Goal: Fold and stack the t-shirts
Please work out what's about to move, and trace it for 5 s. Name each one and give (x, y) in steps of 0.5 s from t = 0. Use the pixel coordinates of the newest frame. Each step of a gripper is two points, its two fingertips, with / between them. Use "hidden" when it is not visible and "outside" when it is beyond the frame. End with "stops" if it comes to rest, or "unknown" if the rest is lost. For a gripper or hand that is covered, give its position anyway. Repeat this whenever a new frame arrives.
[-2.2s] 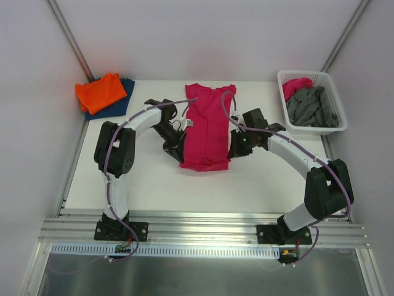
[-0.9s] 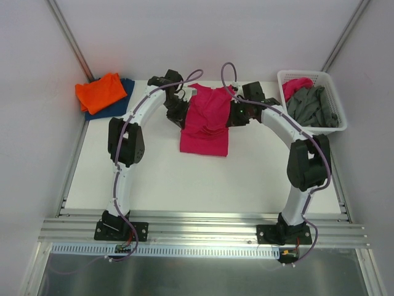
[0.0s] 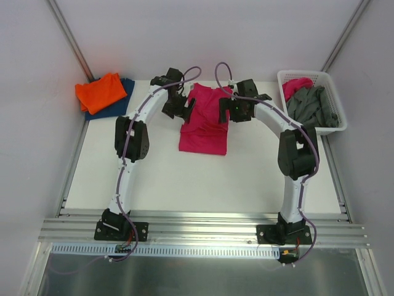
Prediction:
robot's left gripper: (174, 118)/(188, 123) (156, 99)/(174, 104) (147, 100)/(165, 104) (146, 106)/(164, 110) (145, 107)/(163, 110) (145, 109)/(163, 112) (144, 107)/(162, 111) (144, 108)/(162, 111) (144, 110)/(162, 113) (150, 116)/(163, 118) (170, 128)/(170, 128)
robot's right gripper: (219, 122)/(236, 121) (197, 135)/(213, 133) (196, 137)/(211, 136) (195, 113)/(211, 112) (189, 126)/(204, 126) (177, 135)/(192, 134) (177, 136)/(192, 134) (185, 139)/(200, 136) (193, 117)/(208, 114) (198, 120)/(214, 118) (211, 128)/(223, 128)

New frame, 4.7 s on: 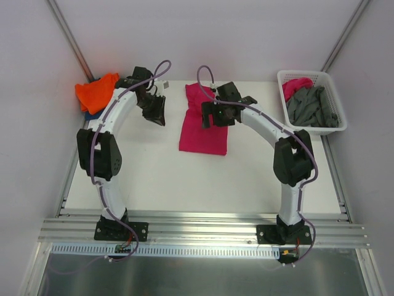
magenta t-shirt: (206, 120) (206, 120) (206, 124) (207, 132) (210, 136) (214, 139) (217, 141) stops
robot's left gripper: (163, 124)/(165, 124) (171, 128)/(171, 128) (167, 126)/(179, 127) (163, 119)/(177, 121) (164, 152)/(179, 150) (166, 161)/(182, 158) (175, 163)/(191, 163) (183, 171)/(196, 170) (192, 177)/(201, 176) (196, 177)/(203, 176) (200, 178)/(201, 177)
robot's right gripper: (203, 128)/(219, 126) (210, 128)/(219, 128) (200, 135)/(210, 134) (199, 147)/(209, 146) (204, 157)/(216, 157) (209, 156)/(227, 155) (220, 166)/(237, 164) (233, 170)/(250, 171) (237, 171)/(253, 173) (236, 171)/(247, 173) (235, 172)/(242, 172)

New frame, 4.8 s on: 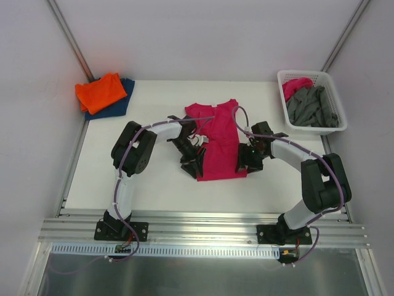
magenta t-shirt: (217, 141) (216, 141) (215, 141) (214, 139) (211, 134) (210, 129) (210, 125) (211, 123) (211, 123) (213, 120) (213, 120)
robot's left gripper: (197, 178)/(203, 177) (199, 180)/(200, 180) (194, 176)/(194, 175) (192, 174)/(193, 174) (187, 148)/(188, 148) (187, 122)/(187, 122) (188, 108)/(189, 108) (189, 103)/(190, 104) (191, 104)/(192, 104) (192, 109)/(192, 109) (192, 108)/(196, 109)
robot's right gripper: (236, 171)/(245, 172) (234, 173)/(238, 173) (238, 175)/(238, 175) (238, 173)/(238, 173) (233, 150)/(233, 150) (231, 128)/(231, 128) (232, 111)/(232, 111) (235, 109)/(235, 109) (236, 110)/(236, 110) (231, 96)/(231, 96) (230, 104)/(246, 107)

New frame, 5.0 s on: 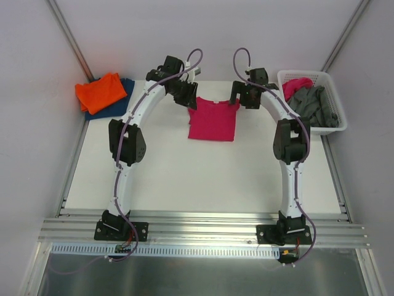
magenta t-shirt: (213, 120) (213, 121) (213, 119) (212, 123) (212, 128) (211, 130) (209, 131) (212, 135) (207, 132) (189, 119) (164, 110)
robot's left gripper: (193, 108)/(197, 109) (194, 115)/(204, 118) (193, 119)/(203, 121) (192, 124)/(202, 124) (189, 137)/(201, 134) (174, 131)/(186, 125) (185, 129)/(194, 123) (200, 132)/(200, 132) (193, 129)/(193, 128) (173, 111)/(174, 111) (155, 107)/(156, 107)
robot's right gripper: (230, 104)/(246, 107) (221, 99)/(237, 103) (206, 116)/(222, 120) (206, 116)/(221, 121) (204, 122)/(219, 127) (204, 123)/(219, 128) (204, 123)/(219, 128) (202, 126)/(218, 130) (204, 126)/(220, 130) (223, 109)/(240, 113) (224, 113)/(241, 117)

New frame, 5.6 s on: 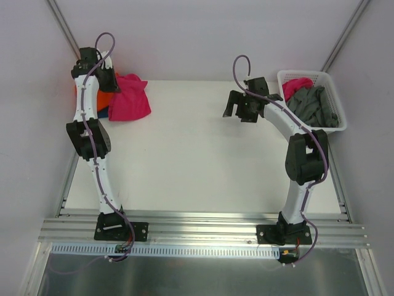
magenta t-shirt: (128, 99) (123, 96) (117, 94) (113, 93) (109, 91) (104, 89) (108, 93) (105, 93) (103, 92) stops
robot's left gripper: (119, 91)/(120, 91) (107, 81)/(108, 81) (95, 82)/(96, 82) (93, 90)/(94, 90) (85, 84)/(86, 84) (79, 82)/(80, 82) (101, 86)/(103, 87) (94, 89)/(95, 89) (75, 88)/(95, 90) (96, 66)/(117, 69) (84, 81)/(104, 82)
robot's right gripper: (224, 116)/(241, 120) (225, 117)/(242, 122) (226, 120)/(243, 124) (227, 125)/(244, 129) (227, 124)/(244, 127) (227, 125)/(245, 129) (228, 128)/(245, 131) (228, 130)/(245, 133) (225, 130)/(242, 132) (221, 131)/(239, 131) (222, 130)/(240, 130)

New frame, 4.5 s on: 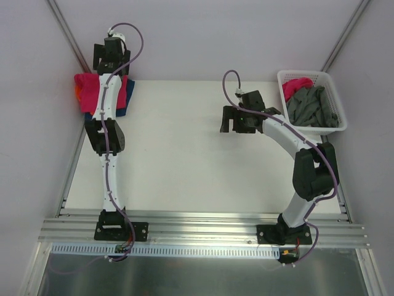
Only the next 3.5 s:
robot's left gripper: (96, 66)/(117, 69) (83, 80)/(103, 81) (87, 90)/(107, 92) (83, 93)/(102, 93) (92, 63)/(115, 62) (79, 57)/(109, 57) (81, 86)/(111, 88) (79, 89)/(108, 90)
robot's right gripper: (221, 131)/(239, 131) (222, 130)/(240, 130) (222, 130)/(240, 130) (220, 131)/(239, 130) (237, 111)/(257, 109) (268, 95)/(294, 94) (283, 113)/(311, 112) (285, 109)/(315, 107)

